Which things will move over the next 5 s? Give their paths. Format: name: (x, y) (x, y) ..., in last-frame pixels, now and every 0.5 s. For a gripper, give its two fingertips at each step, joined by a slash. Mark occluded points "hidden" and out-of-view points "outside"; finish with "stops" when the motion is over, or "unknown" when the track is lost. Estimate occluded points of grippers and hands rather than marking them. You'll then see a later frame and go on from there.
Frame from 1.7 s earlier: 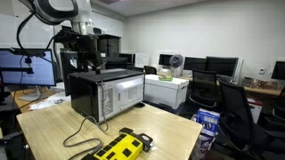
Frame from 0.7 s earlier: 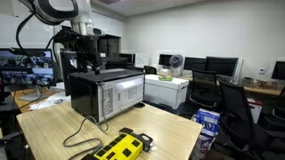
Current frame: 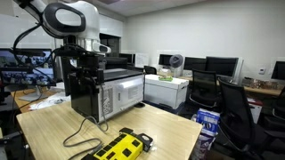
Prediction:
gripper: (96, 93)/(83, 90) (103, 109)/(89, 104) (104, 125)/(90, 119) (103, 135)/(88, 128) (104, 146)/(89, 137) (104, 149)/(87, 143) (101, 146)/(84, 141) (101, 136)/(86, 133) (105, 145)/(92, 138) (100, 146)/(89, 139) (97, 147)/(86, 139)

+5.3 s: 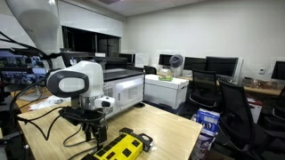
gripper: (99, 150)/(89, 141) (100, 153)/(91, 145) (101, 152)/(97, 148) (100, 149)/(96, 146) (103, 132)/(99, 130) (98, 134)/(90, 130) (97, 138)/(83, 131) (91, 142)/(82, 137) (91, 141)/(89, 140) (97, 143)/(94, 142) (100, 145)/(89, 140)

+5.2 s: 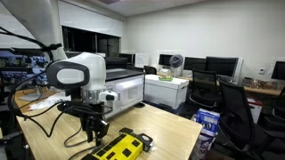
gray power plug: (99, 147) (99, 147) (99, 147) (99, 147) (99, 147) (99, 147) (101, 145) (104, 135) (102, 125) (93, 118) (84, 111)
gripper: (98, 145)/(90, 141) (99, 146)/(90, 142) (99, 148)/(90, 144) (101, 150)/(91, 145) (104, 149)/(94, 144) (106, 148)/(102, 146) (106, 147)/(102, 145) (112, 134)/(108, 133) (108, 124)/(105, 122) (97, 116)/(93, 114) (89, 112)/(84, 109)

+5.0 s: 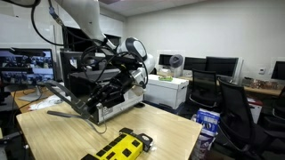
gray power plug: (84, 111) (83, 106) (86, 110) (90, 118) (94, 126) (99, 134) (106, 140) (109, 145) (112, 152) (114, 155) (112, 155)
gripper: (89, 112)/(84, 109) (87, 107)/(81, 104) (91, 114)/(86, 110) (94, 124)/(89, 119) (99, 132)/(93, 127) (104, 138)/(98, 133) (112, 144)/(105, 139) (115, 150)/(108, 145) (117, 156)/(111, 151) (119, 158)/(113, 154) (117, 158)/(111, 154)

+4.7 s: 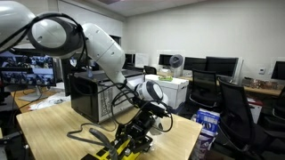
gray power plug: (114, 155) (111, 155) (111, 155) (111, 155) (111, 155) (111, 155) (112, 155) (114, 155) (114, 152) (113, 149) (111, 149)
gripper: (119, 158)/(112, 154) outside/(111, 156) outside/(110, 157) outside/(111, 157) outside/(111, 158) outside/(111, 157) outside/(112, 157) outside/(113, 157) (119, 157)/(113, 153) (117, 151)/(111, 147) (116, 153)/(110, 149)

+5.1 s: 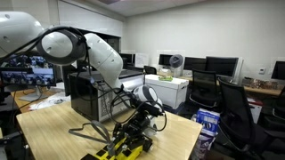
gray power plug: (111, 149) (110, 150) (108, 152) (108, 153) (111, 154) (114, 155) (116, 156) (112, 156) (108, 156) (109, 154) (113, 151)
gripper: (116, 153)/(110, 149) (114, 155)/(108, 151) (113, 158)/(107, 155) (112, 158)/(106, 155) outside outside/(116, 158) (122, 158)/(116, 156) (117, 157)/(111, 154) outside/(107, 158) outside/(109, 158) (118, 156)/(112, 153)

